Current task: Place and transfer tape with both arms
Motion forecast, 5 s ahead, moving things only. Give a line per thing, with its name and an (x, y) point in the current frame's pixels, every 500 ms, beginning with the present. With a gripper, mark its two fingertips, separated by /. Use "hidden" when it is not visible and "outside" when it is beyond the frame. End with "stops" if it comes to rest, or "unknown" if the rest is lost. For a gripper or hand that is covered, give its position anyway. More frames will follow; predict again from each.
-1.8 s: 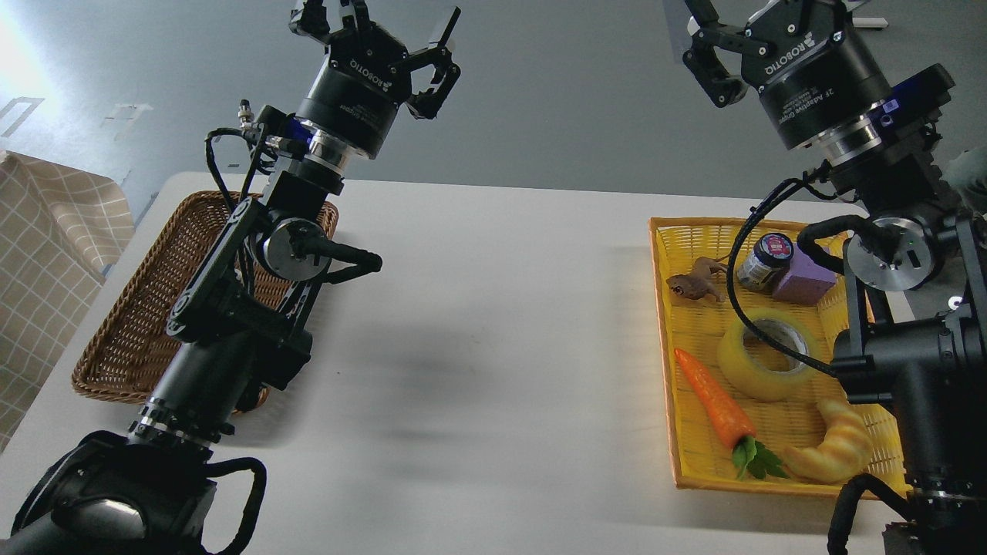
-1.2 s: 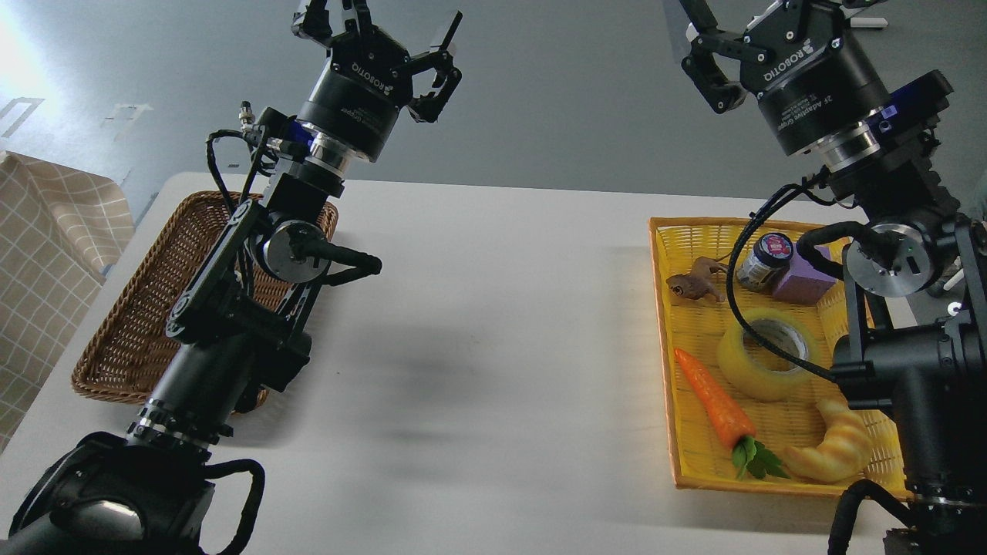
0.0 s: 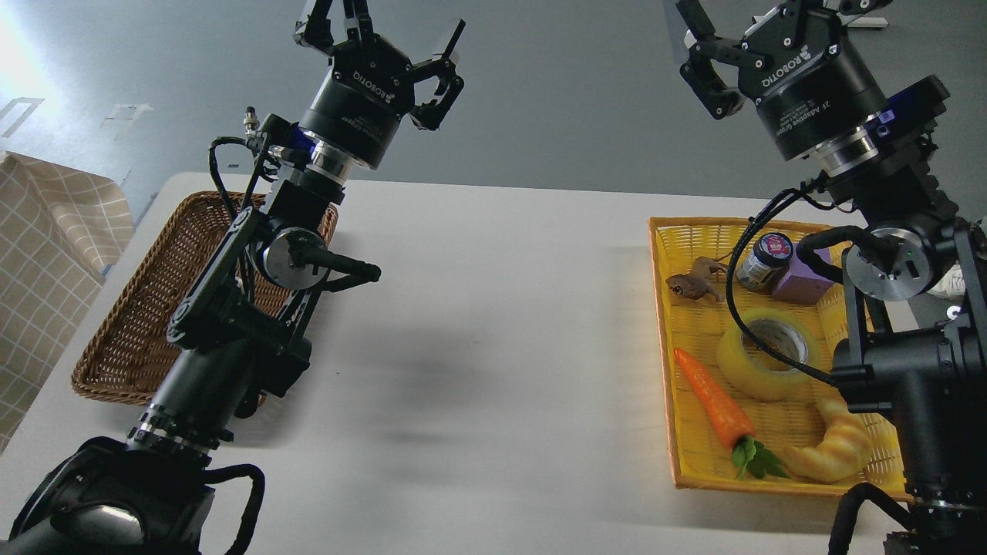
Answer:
robot's left gripper: outside/(452, 17) outside/(450, 18) outside/(451, 17) outside/(441, 26) outside/(444, 41) outside/(441, 48) outside/(440, 56) (373, 1)/(439, 63) (372, 13)/(437, 73) stops
robot's right gripper: outside outside outside/(739, 5) (791, 8)/(806, 60) (814, 129)/(851, 161) (842, 175)/(891, 197) (808, 263)/(869, 276) (807, 298)/(869, 309) (788, 314)/(849, 320) (785, 330)/(842, 337) (783, 340)/(838, 348)

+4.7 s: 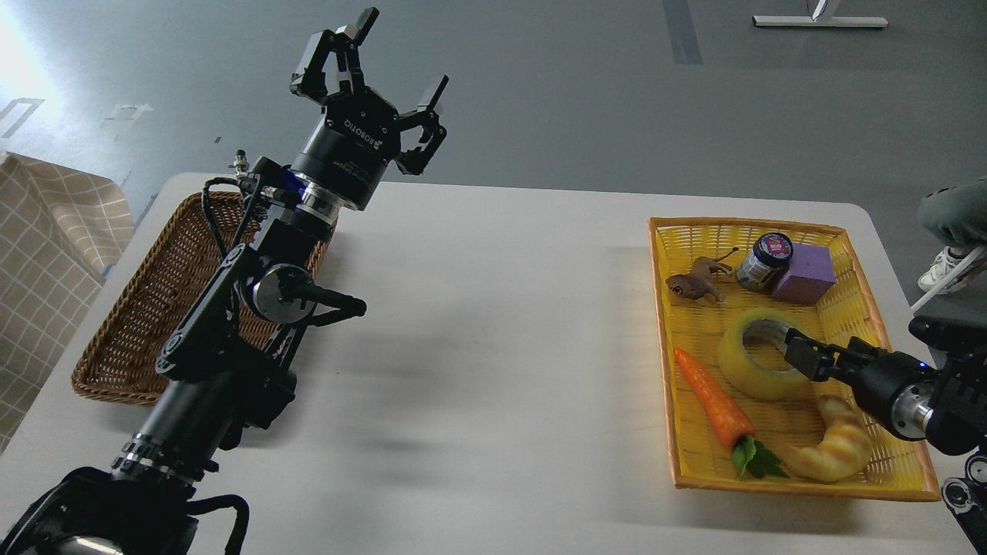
yellow tape roll: (768, 353) (768, 353) (768, 353) (768, 353) (763, 354) (760, 347) (773, 323) (785, 235) (704, 173) (582, 225) (513, 284)
robot's right gripper: (788, 334)/(844, 342) (781, 343)/(834, 351) (787, 342)/(821, 347) (792, 348)/(811, 351) (790, 350)/(798, 351) (786, 348)/(786, 348) (805, 321)/(805, 321) (821, 235)/(821, 235) (750, 161)/(750, 161) (599, 222)/(599, 222) (540, 272)/(540, 272)

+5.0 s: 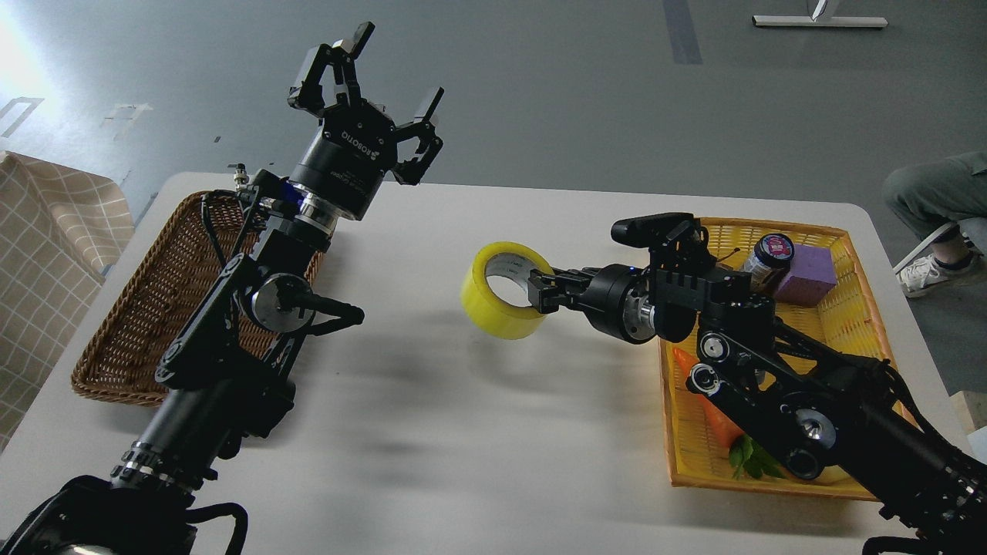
yellow tape roll: (507, 290) (492, 314) (500, 330) (506, 328) stops
robot's left gripper: (367, 28)/(432, 85) (365, 30)/(430, 87) (363, 29)/(429, 86) (359, 26)/(425, 83) (355, 28)/(422, 84) (353, 23)/(418, 80) (344, 15)/(408, 75) (376, 17)/(429, 81) (398, 15)/(419, 74) (523, 147)/(475, 159) (519, 251)/(464, 239)
robot's right gripper: (536, 277)/(536, 277) (518, 301)/(518, 301) (522, 318)/(522, 318) (516, 311)/(549, 303) (518, 194)/(574, 197) (530, 74)/(563, 122) outside/(677, 33) outside/(742, 5) outside/(727, 11) outside/(730, 10) outside/(739, 6)

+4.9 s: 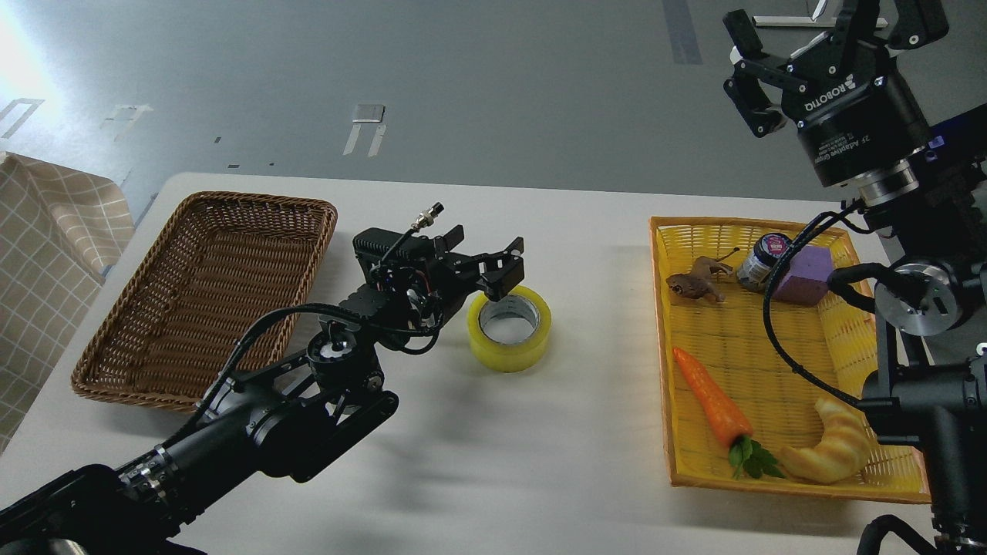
yellow tape roll: (510, 327) (510, 327) (510, 327) (510, 327) (510, 327) (506, 327) (480, 225) (321, 171) (208, 248) (201, 281) (209, 285)
robot's left gripper: (523, 240)/(468, 230) (515, 289)/(462, 272) (516, 294)/(464, 276) (515, 305)/(464, 285) (499, 311)/(482, 304) (488, 308)/(485, 307) (463, 214)/(460, 213) (293, 153)/(289, 151) (176, 239)/(172, 238) (174, 268)/(167, 267) (199, 271)/(146, 264)
robot's right gripper: outside/(738, 6) outside/(741, 6) outside/(739, 21) outside/(738, 30) outside/(738, 39) outside/(737, 52) outside/(736, 55) outside/(736, 60) outside/(729, 70) (808, 14)/(729, 83) (809, 22)/(731, 90)

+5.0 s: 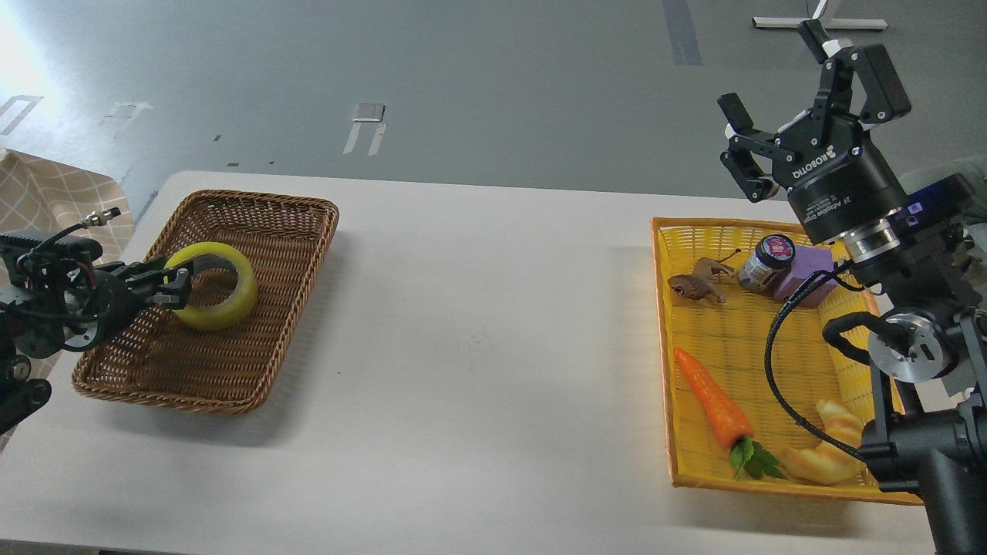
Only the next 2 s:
robot's left gripper: (200, 271)/(146, 263) (204, 240)/(146, 240) (258, 116)/(236, 156) outside/(377, 54) outside/(428, 41)
robot's right gripper: (809, 22)/(731, 90) (806, 27)/(729, 95) (803, 28)/(727, 96) (802, 29)/(727, 97) outside/(732, 54)

